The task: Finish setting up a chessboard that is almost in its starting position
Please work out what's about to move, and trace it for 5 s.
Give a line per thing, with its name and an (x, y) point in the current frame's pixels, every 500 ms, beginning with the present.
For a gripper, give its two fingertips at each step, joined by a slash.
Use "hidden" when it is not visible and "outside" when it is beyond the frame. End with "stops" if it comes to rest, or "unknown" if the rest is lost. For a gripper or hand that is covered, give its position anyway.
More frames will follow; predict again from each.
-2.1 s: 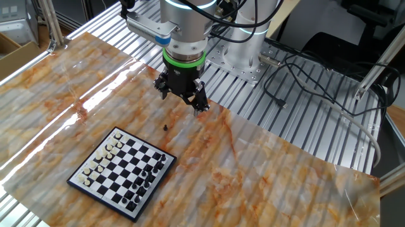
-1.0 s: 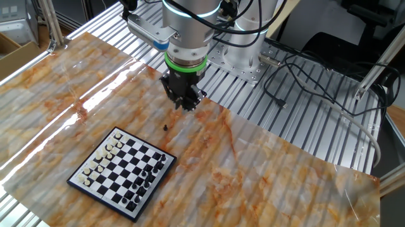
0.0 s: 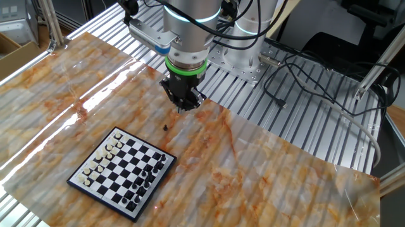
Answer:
gripper: (180, 112)/(180, 112) (180, 114)/(175, 111) (179, 113)/(174, 109) (178, 112)/(173, 108) (179, 113)/(173, 110) (180, 118)/(170, 111) (179, 120)/(169, 114) (176, 120)/(171, 117) (172, 121)/(172, 120) (173, 124)/(168, 121) (170, 126)/(165, 123)

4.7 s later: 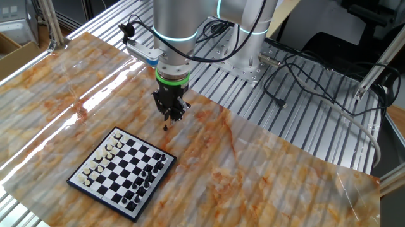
black chess pawn: (165, 128) (165, 128) (165, 128) (165, 128) (165, 128) (165, 127) (165, 126) (165, 126) (165, 128) (164, 133) (161, 138)
gripper: (172, 124)/(167, 121) (169, 127)/(165, 124) (169, 127)/(164, 125) (168, 128)/(164, 125) (168, 128)/(163, 125) (167, 127)/(165, 126) (167, 127)/(165, 126) (167, 125)/(166, 124) (167, 126)/(166, 125) (166, 132)/(165, 131) (164, 136)/(163, 135)

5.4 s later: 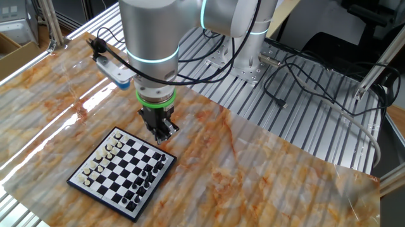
black chess pawn: (159, 143) (156, 147) (154, 150) (153, 152) (153, 155) stops
gripper: (161, 141)/(159, 140) (158, 146)/(157, 145) (154, 150)/(153, 149) (153, 152)/(151, 151) (153, 155)/(152, 153) stops

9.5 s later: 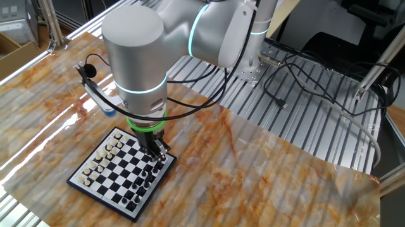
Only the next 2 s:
gripper: (155, 159)/(151, 154) (155, 149)/(155, 149) (162, 137)/(162, 137) (163, 129)/(163, 129) (165, 120)/(165, 120)

